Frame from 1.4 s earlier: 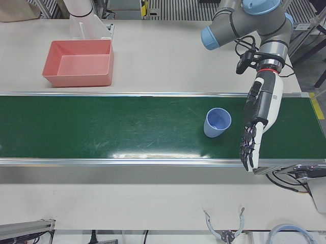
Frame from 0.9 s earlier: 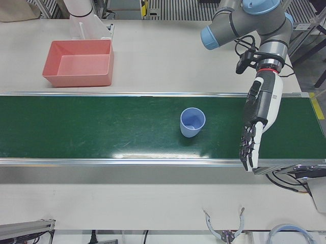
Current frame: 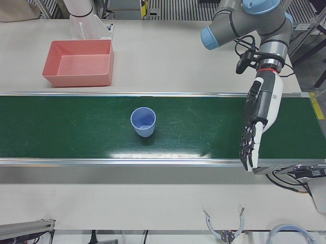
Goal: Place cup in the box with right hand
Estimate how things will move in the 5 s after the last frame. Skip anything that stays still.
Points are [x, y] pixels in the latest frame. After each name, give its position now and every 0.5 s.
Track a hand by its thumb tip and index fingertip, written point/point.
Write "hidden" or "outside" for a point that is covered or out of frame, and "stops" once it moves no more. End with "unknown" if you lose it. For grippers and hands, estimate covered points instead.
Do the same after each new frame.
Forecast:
blue plastic cup: [144, 122] [106, 121] [84, 121] [47, 121] hidden hidden hidden hidden hidden hidden hidden

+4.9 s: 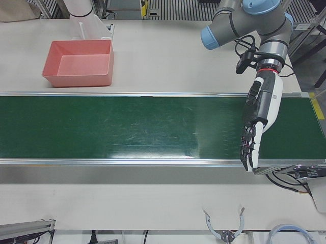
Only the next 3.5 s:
blue plastic cup: hidden hidden hidden [34, 32] [48, 44] [61, 59] [65, 66] [64, 67]
left robot hand: outside outside outside [43, 25]/[47, 43] [55, 35]/[59, 50] [33, 18]/[30, 41] outside outside

